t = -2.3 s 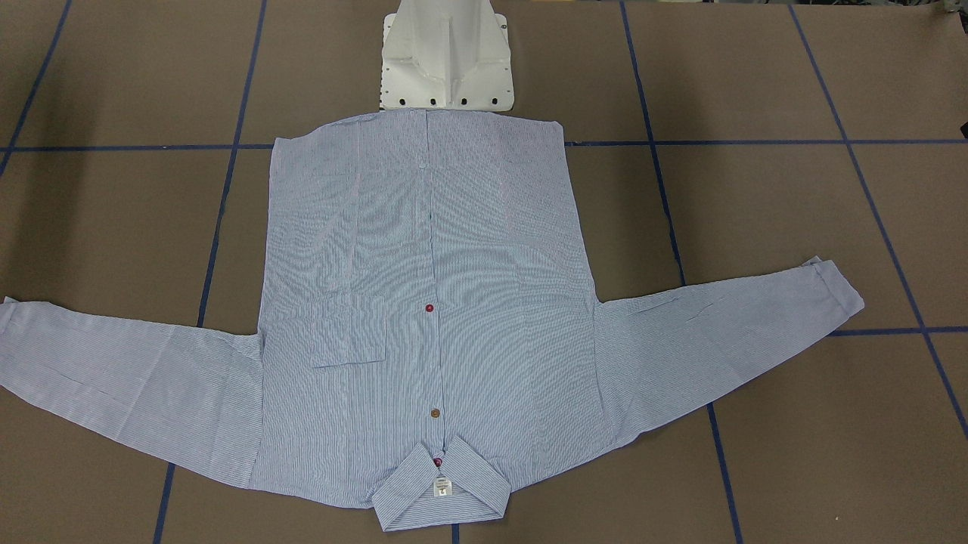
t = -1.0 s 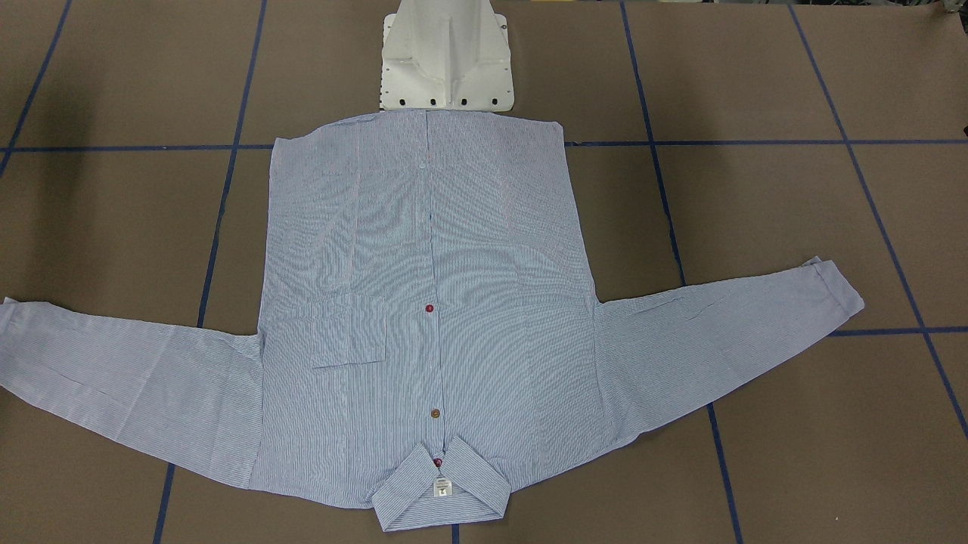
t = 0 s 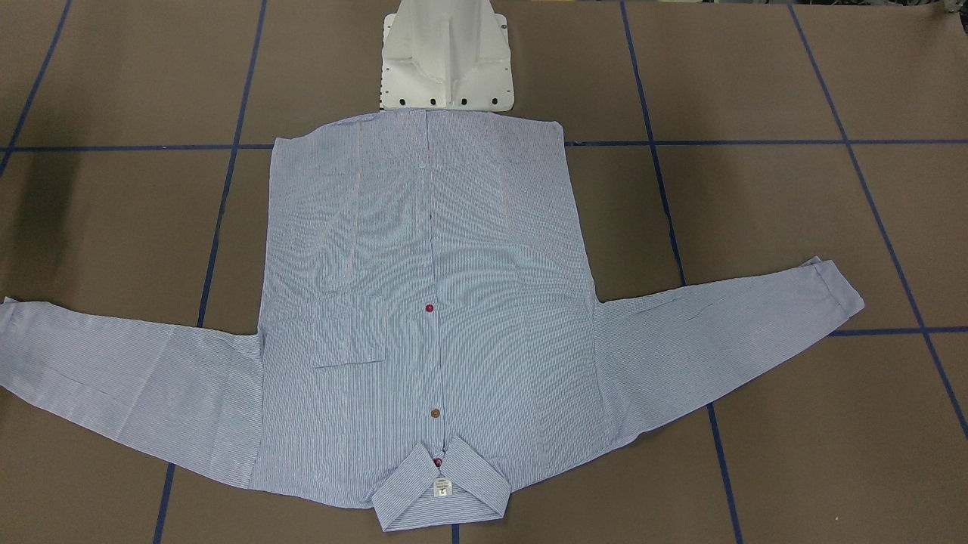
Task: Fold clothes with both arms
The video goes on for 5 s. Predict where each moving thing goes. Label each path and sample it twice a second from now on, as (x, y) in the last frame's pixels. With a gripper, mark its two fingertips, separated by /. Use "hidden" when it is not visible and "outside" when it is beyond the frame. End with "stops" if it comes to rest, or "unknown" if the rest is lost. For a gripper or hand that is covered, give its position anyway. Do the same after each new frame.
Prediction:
light blue striped shirt: (427, 326) (427, 326) (427, 326) (427, 326) (427, 326) (427, 326) (430, 326) (439, 326) (449, 326) (459, 325) (468, 323)
robot's right gripper: outside (11, 311)/outside (26, 321)/outside (28, 320)/outside (27, 313)/outside (27, 312)/outside (23, 315)/(17, 315) (48, 332)/(46, 332) (147, 357)/(146, 357) (273, 357)/(271, 357) (388, 360)/(386, 360)

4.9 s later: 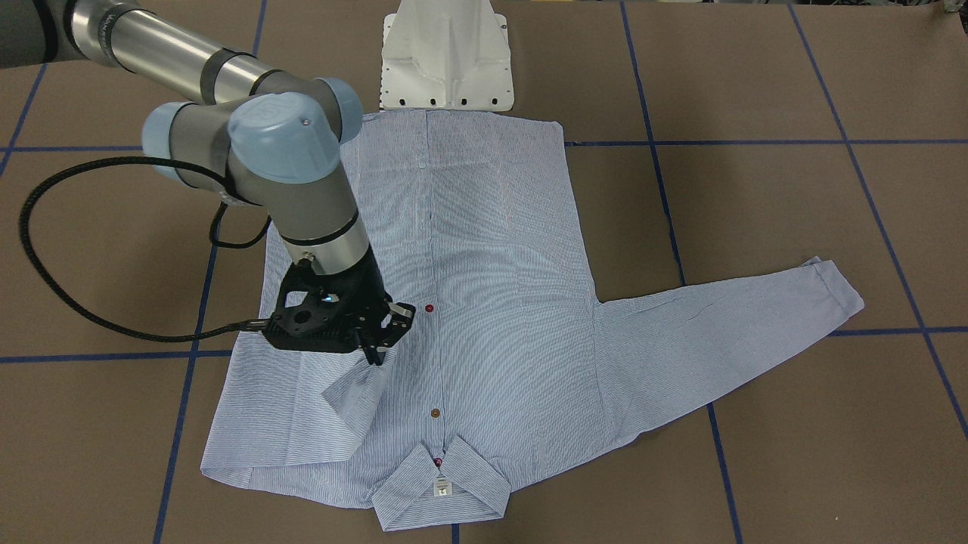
robot's right gripper: (376, 360)/(374, 360) (461, 345)/(459, 345) (493, 320)/(491, 320) (540, 316)/(510, 316) (547, 327)/(487, 328) (507, 356)/(448, 363) (498, 354)/(443, 357) (501, 351)/(452, 348) (521, 348)/(473, 346) (584, 339)/(540, 337) (621, 325)/(563, 326)

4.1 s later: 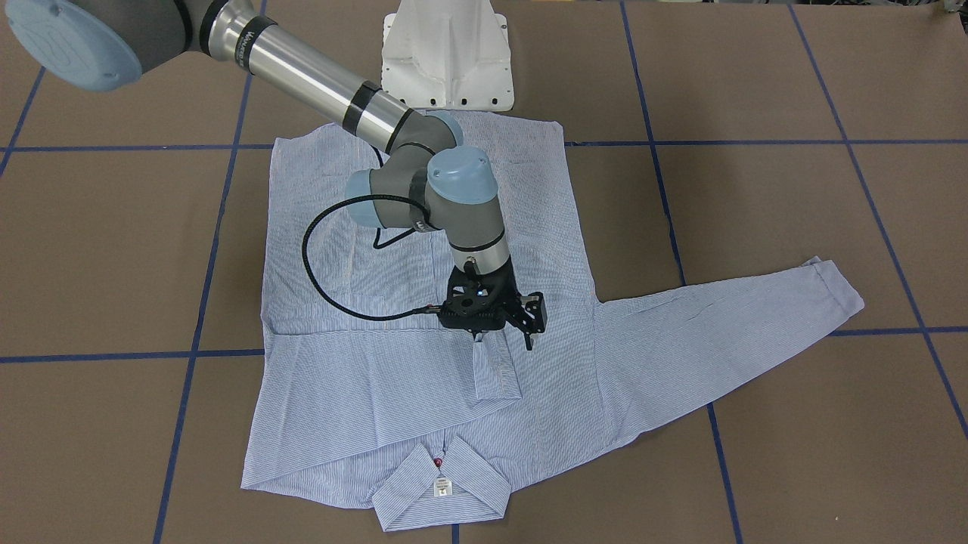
robot's left gripper: outside outside outside outside (956, 271)/(899, 257) (895, 278)/(847, 269) (855, 276)/(812, 270) (844, 276)/(807, 271) (834, 277)/(812, 274) (818, 275)/(818, 275) (789, 270)/(788, 270)
robot's right gripper: (530, 348)/(482, 345) (598, 334)/(554, 333) (615, 328)/(554, 328) (490, 359)/(418, 360) (227, 378)/(147, 393) (117, 358)/(35, 379) (114, 357)/(32, 378) (115, 357)/(34, 378) (118, 357)/(36, 378) stops

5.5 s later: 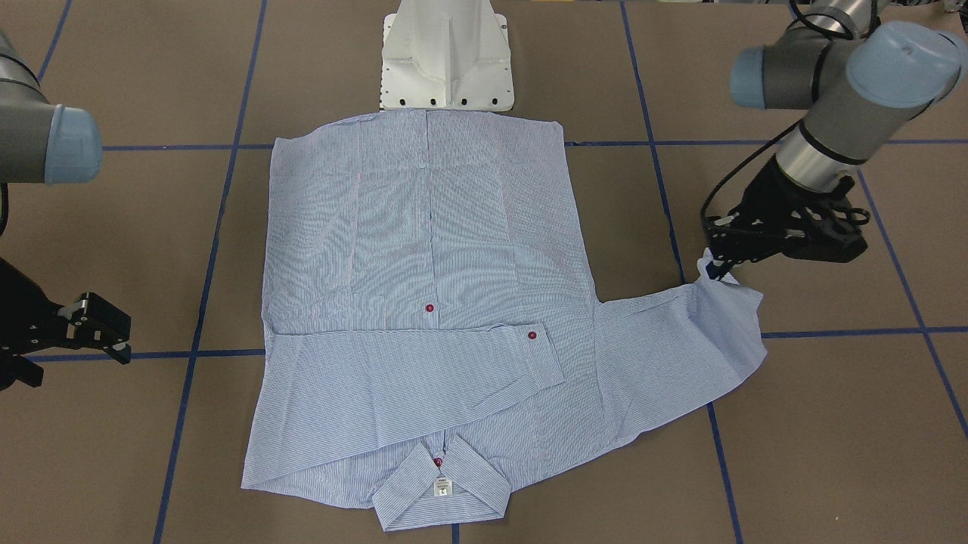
light blue striped shirt: (461, 320) (453, 319) (445, 318) (436, 317) stops
robot's left gripper: (712, 276)/(711, 276) (572, 277)/(571, 277) (471, 297)/(470, 297) (416, 291)/(415, 291) (387, 285)/(386, 285) (360, 262)/(340, 263) (364, 247)/(307, 247) (401, 238)/(344, 234) (498, 197)/(445, 188) (557, 162)/(507, 153) (572, 134)/(528, 129)
robot's right gripper: (125, 357)/(44, 378) (126, 358)/(45, 379) (128, 358)/(47, 379) (131, 358)/(50, 378) (136, 357)/(56, 377) (142, 355)/(63, 375) (156, 352)/(79, 369) (229, 305)/(160, 312) (268, 221)/(208, 222) (287, 166)/(235, 167) (281, 156)/(232, 158)

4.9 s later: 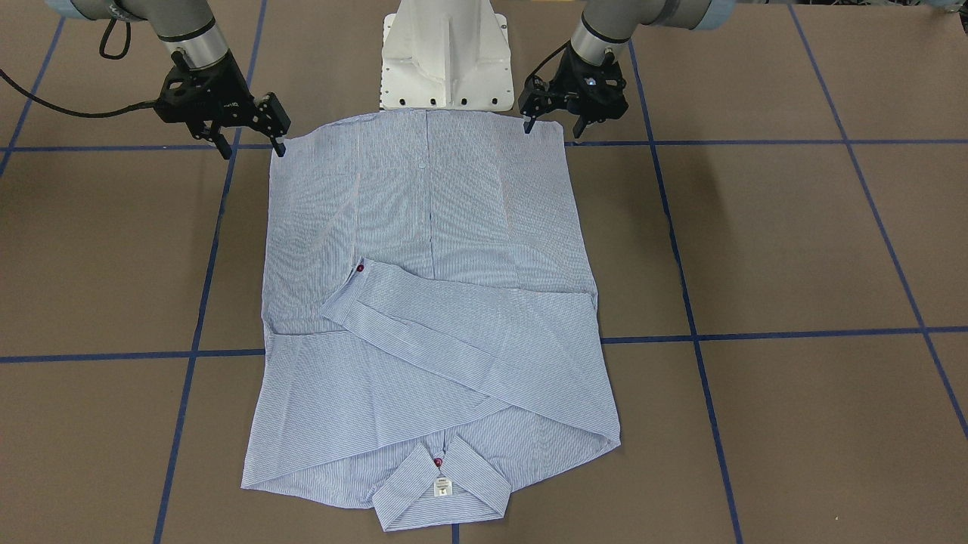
robot's left gripper: (572, 137)/(527, 132) (570, 117)/(528, 115) (569, 116)/(534, 116) (567, 119)/(537, 120) (564, 125)/(541, 125) (565, 130)/(545, 130) (564, 132)/(545, 132) (559, 133)/(548, 133) stops

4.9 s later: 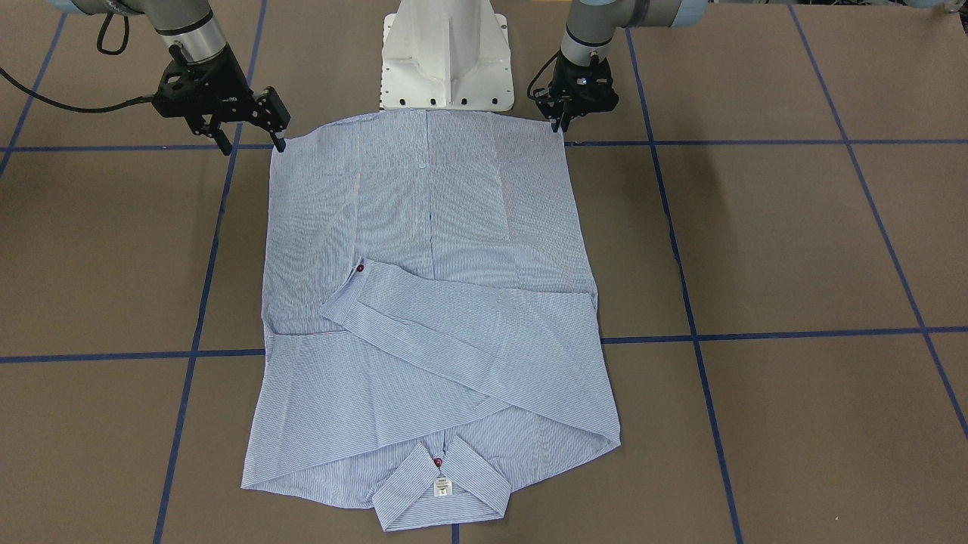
robot's right gripper: (282, 151)/(232, 154) (281, 152)/(231, 154) (281, 152)/(231, 154) (281, 152)/(232, 154) (277, 152)/(227, 155) (266, 151)/(218, 152) (275, 153)/(241, 150) (280, 148)/(265, 147) (284, 146)/(269, 145) (286, 146)/(274, 146) (288, 147)/(277, 146)

